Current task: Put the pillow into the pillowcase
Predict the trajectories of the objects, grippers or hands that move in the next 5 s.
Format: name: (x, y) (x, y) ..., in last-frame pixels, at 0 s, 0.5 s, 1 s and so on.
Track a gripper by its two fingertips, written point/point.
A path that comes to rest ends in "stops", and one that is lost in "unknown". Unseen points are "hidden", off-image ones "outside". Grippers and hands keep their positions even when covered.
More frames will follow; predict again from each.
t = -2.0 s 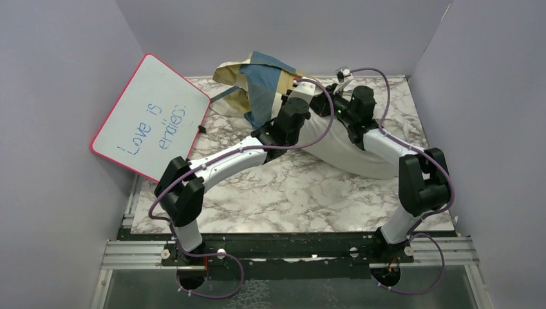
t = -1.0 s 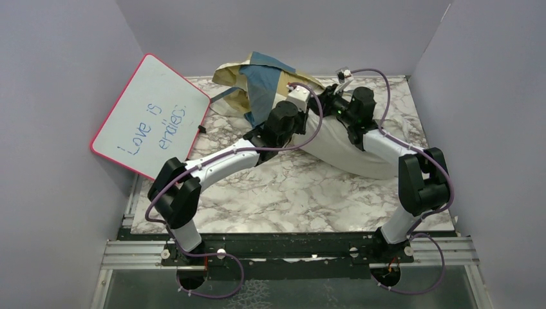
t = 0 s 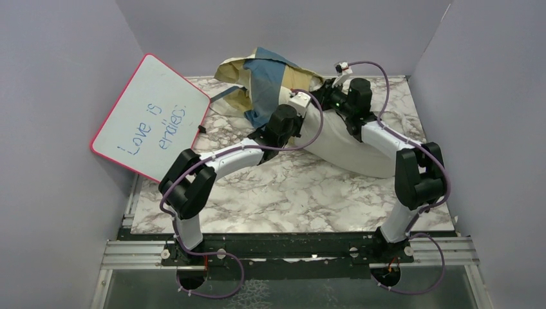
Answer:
white pillow: (334, 124) (334, 125) (338, 127) (331, 129) (322, 131) (322, 115) (322, 115) (322, 114) (293, 105) (288, 102) (289, 98)
blue, tan and cream pillowcase: (260, 86) (263, 89) (261, 100) (253, 124) (243, 151) (245, 122) (245, 119) (246, 118) (228, 119) (222, 123) (225, 131)
robot's left gripper: (301, 119)/(301, 119) (311, 124)/(311, 124) (309, 123)/(309, 123) (315, 114)/(315, 114) (294, 100)/(306, 106) (300, 112)/(315, 122) (315, 112)/(331, 132) (320, 125)/(320, 126) (280, 96)/(280, 96) (281, 95)/(281, 95) (275, 84)/(275, 84)
robot's right gripper: (304, 96)/(305, 96) (305, 95)/(306, 94) (308, 100)/(308, 100) (305, 97)/(305, 97) (304, 93)/(317, 94) (323, 89)/(344, 91) (343, 92)/(364, 99) (343, 92)/(364, 98) (350, 84)/(367, 89) (317, 140)/(323, 145) (310, 142)/(315, 146)

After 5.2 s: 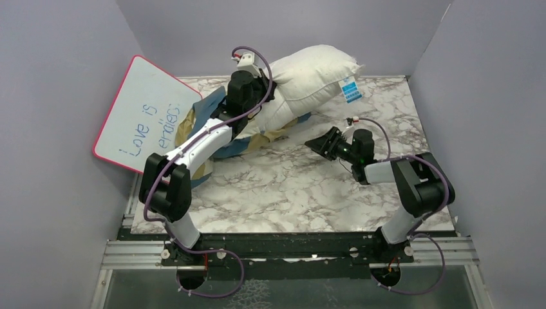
white pillow: (290, 96) (295, 87) (297, 90) (299, 101) (301, 115) (303, 128) (308, 126) (314, 123) (311, 122) stops
blue, tan and cream pillowcase: (226, 134) (230, 147) (232, 150) (232, 153) (232, 156) (232, 159) (236, 146) (239, 133) stops
robot's left gripper: (274, 82)/(274, 82) (272, 76)/(272, 76) (271, 79)/(271, 79) (272, 100)/(272, 100) (287, 117)/(292, 119) (273, 113)/(287, 118) (241, 141)/(251, 141) (254, 117)/(260, 118) (258, 106)/(269, 108) (275, 122)/(284, 124) (282, 129)/(283, 129)
robot's right gripper: (306, 142)/(311, 147) (303, 126)/(307, 135) (300, 132)/(300, 133) (320, 114)/(320, 114) (325, 135)/(331, 141) (359, 122)/(368, 129) (343, 105)/(351, 106) (321, 117)/(326, 117) (304, 121)/(304, 121) (294, 129)/(294, 129) (293, 132)/(293, 132)

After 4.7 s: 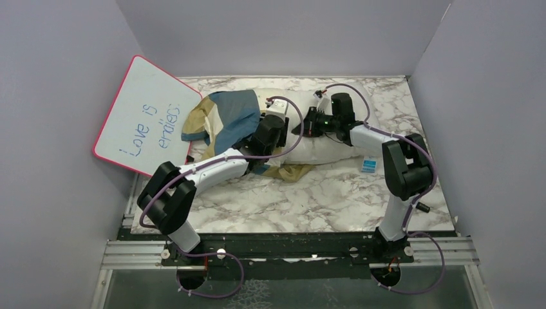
blue, tan and cream pillowcase: (240, 131) (240, 131) (239, 131) (239, 131) (236, 131) (236, 131) (237, 132) (239, 129) (243, 117) (248, 115) (248, 116)
robot's left gripper: (274, 128)/(283, 130) (297, 129)/(297, 129) (289, 139)/(297, 142) (274, 153)/(286, 156) (295, 159)/(295, 159) (290, 153)/(298, 156) (249, 131)/(267, 132) (233, 143)/(247, 143) (238, 123)/(252, 122) (239, 113)/(255, 113) (256, 106)/(270, 109)
robot's right gripper: (293, 132)/(293, 132) (292, 132)/(292, 132) (292, 132)/(292, 132) (292, 133)/(292, 133) (292, 135)/(292, 135) (294, 134)/(294, 134) (298, 115)/(305, 115) (321, 100)/(339, 101) (328, 129)/(341, 132) (324, 132)/(337, 135) (312, 106)/(322, 107)

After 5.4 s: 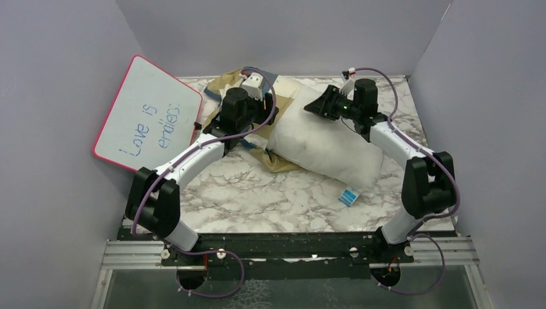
robot's left gripper: (266, 105)/(278, 109) (277, 99)/(288, 103) (284, 103)/(290, 106) (299, 109)/(299, 109) (281, 115)/(294, 120) (252, 158)/(267, 159) (254, 157)/(269, 158) (264, 154)/(271, 154) (269, 151)/(269, 151) (277, 154)/(277, 154) (281, 163)/(281, 163)
robot's right gripper: (304, 108)/(311, 111) (293, 105)/(293, 105) (292, 114)/(292, 114) (292, 114)/(292, 114) (294, 112)/(294, 112) (297, 114)/(302, 114) (287, 124)/(296, 115) (282, 138)/(290, 122) (275, 142)/(283, 124) (273, 128)/(274, 127) (273, 126)/(273, 126)

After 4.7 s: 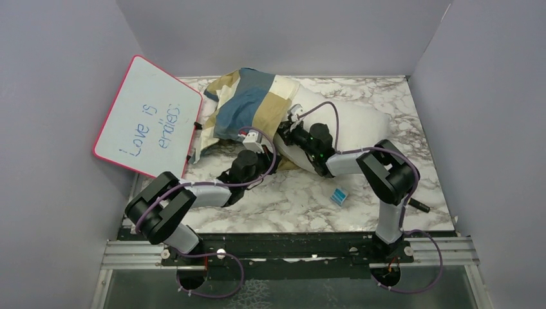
robot's left gripper: (282, 157)/(282, 157) (283, 160)/(283, 160) (283, 164)/(283, 164) (282, 165)/(282, 165) (289, 166)/(289, 166) (290, 179)/(291, 179) (276, 152)/(292, 155) (268, 137)/(284, 140) (267, 131)/(281, 135) (273, 131)/(274, 132) (270, 133)/(277, 136)
robot's right gripper: (272, 125)/(272, 125) (273, 125)/(274, 125) (274, 129)/(279, 126) (281, 129)/(285, 127) (280, 135)/(280, 135) (281, 134)/(281, 134) (283, 133)/(283, 133) (297, 123)/(297, 123) (293, 129)/(293, 129) stops

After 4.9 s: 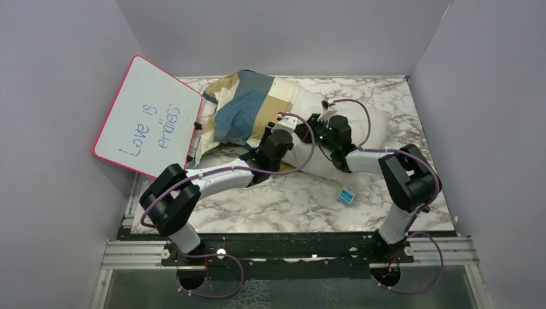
robot's left gripper: (270, 133)/(277, 135) (263, 135)/(275, 139) (258, 148)/(273, 154) (256, 147)/(269, 151) (263, 148)/(265, 148) (270, 158)/(270, 158) (281, 162)/(281, 162) (277, 159)/(287, 162) (271, 133)/(287, 137) (279, 97)/(296, 102) (282, 98)/(298, 105)
robot's right gripper: (292, 129)/(292, 129) (292, 129)/(292, 129) (291, 129)/(291, 129) (291, 129)/(291, 129) (291, 129)/(291, 129) (290, 128)/(290, 128) (290, 129)/(290, 129) (293, 128)/(294, 128) (305, 103)/(307, 103) (298, 109)/(298, 109) (297, 112)/(297, 112)

